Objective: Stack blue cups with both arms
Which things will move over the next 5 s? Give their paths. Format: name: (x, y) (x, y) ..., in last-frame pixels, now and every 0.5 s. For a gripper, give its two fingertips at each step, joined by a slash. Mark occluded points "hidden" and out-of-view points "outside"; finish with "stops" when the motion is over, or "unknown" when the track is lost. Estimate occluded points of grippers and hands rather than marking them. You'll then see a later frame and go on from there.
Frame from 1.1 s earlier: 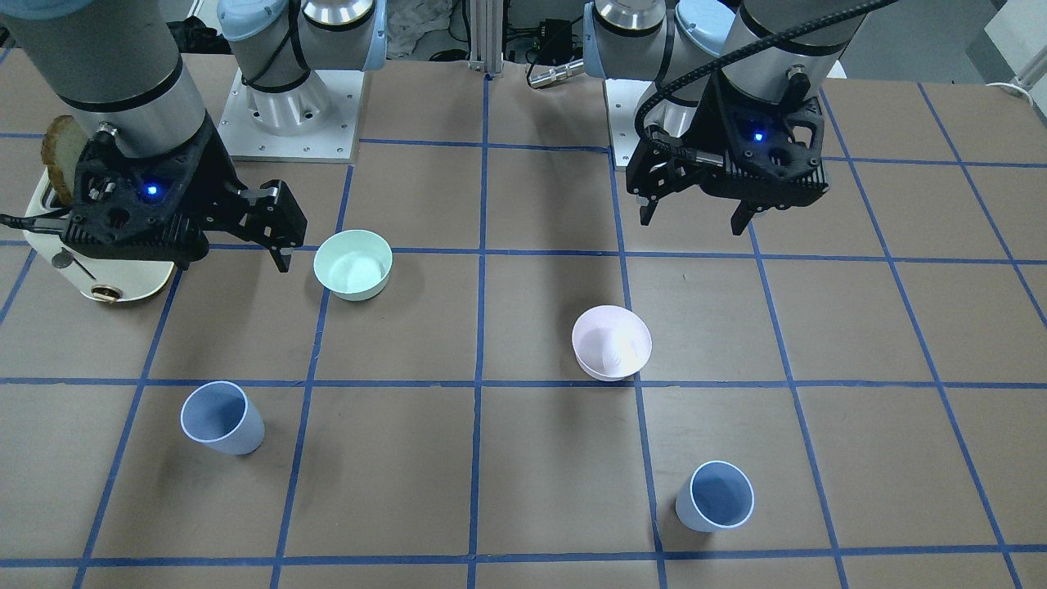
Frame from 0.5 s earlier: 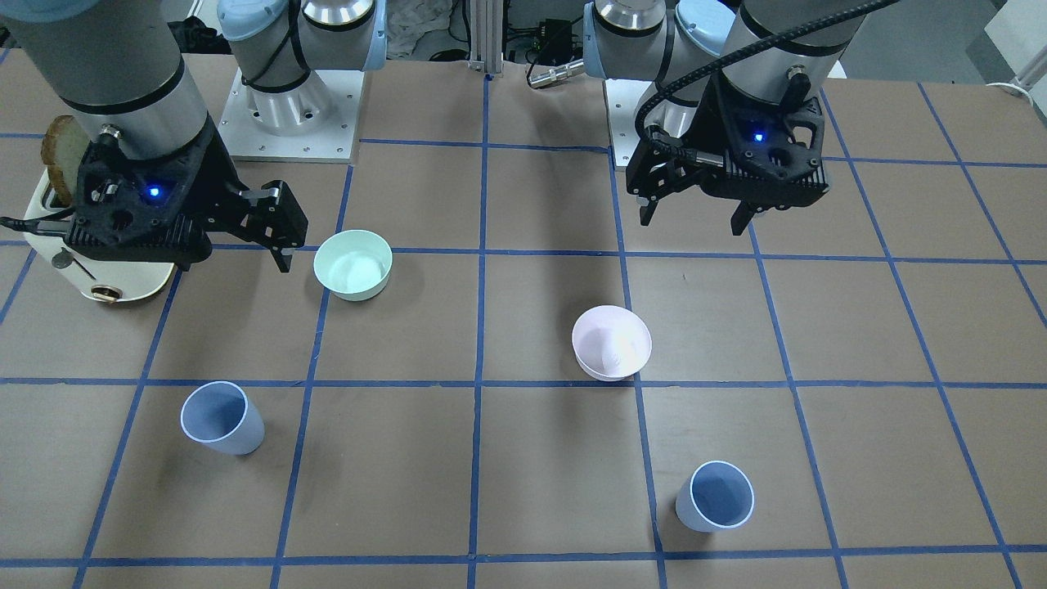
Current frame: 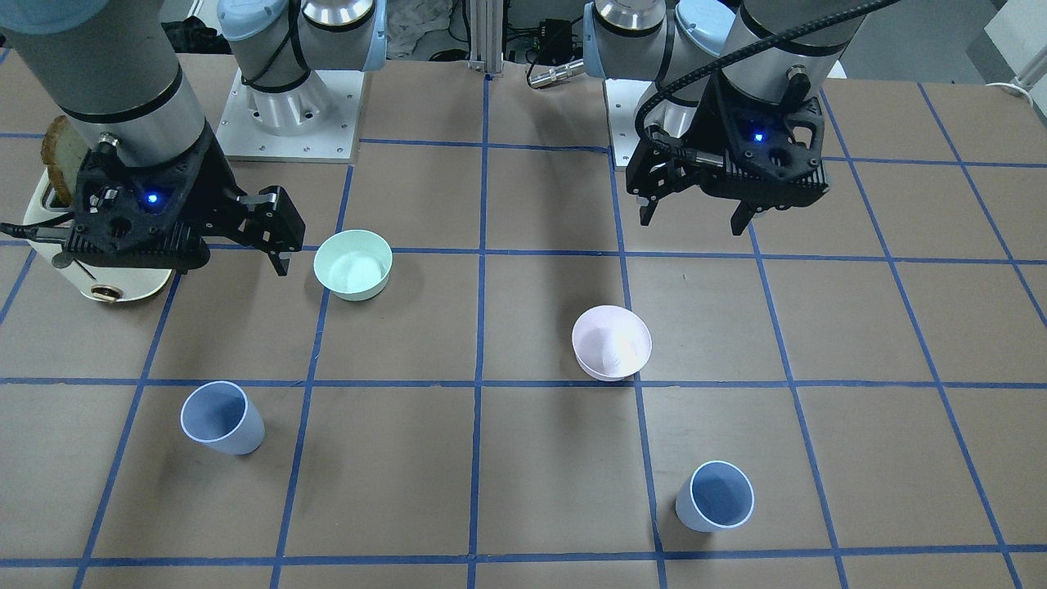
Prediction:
blue cup: (221, 419) (221, 419) (221, 419) (221, 419) (220, 420) (218, 421) (215, 422) (209, 424) (209, 420) (276, 403) (375, 379)
blue cup: (715, 497) (715, 497) (715, 497) (715, 497) (686, 488) (629, 470) (570, 449) (487, 406) (480, 403) stops
robot's left gripper: (729, 230)/(646, 222) (729, 236)/(646, 228) (720, 348)/(643, 342) (723, 465)/(651, 463) (713, 491)/(656, 489) (670, 489)/(667, 489) (541, 448)/(538, 448) (464, 398)/(461, 398) (479, 384)/(451, 383) (584, 325)/(508, 325) (636, 241)/(560, 237)
robot's right gripper: (282, 271)/(192, 269) (245, 327)/(159, 323) (216, 397)/(141, 393) (229, 416)/(163, 412) (221, 418)/(197, 417) (205, 423)/(202, 423) (191, 424)/(188, 424) (185, 426)/(182, 425) (184, 424)/(181, 424) (237, 399)/(234, 399) (384, 350)/(381, 350)

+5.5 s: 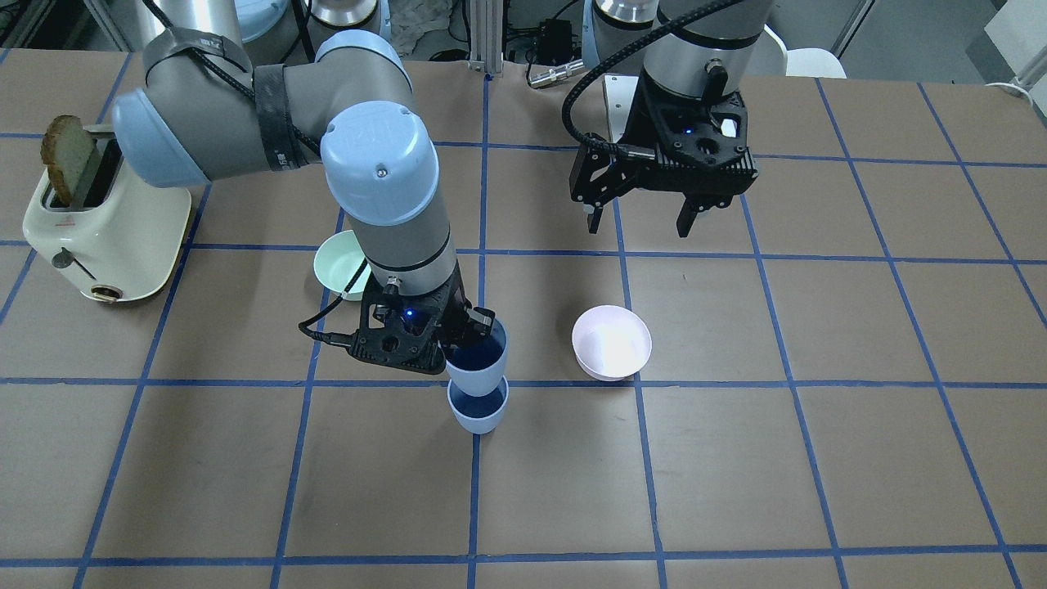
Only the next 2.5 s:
blue cup: (476, 355) (477, 365) (478, 375) stops
robot's left gripper: (674, 235)/(593, 231) (688, 227)/(607, 225) (703, 224)/(623, 221) (714, 216)/(634, 212) stops
robot's right gripper: (446, 350)/(442, 349) (452, 364)/(449, 363) (460, 380)/(443, 377) (425, 388)/(349, 381) (274, 298)/(178, 304) (258, 253)/(164, 256)

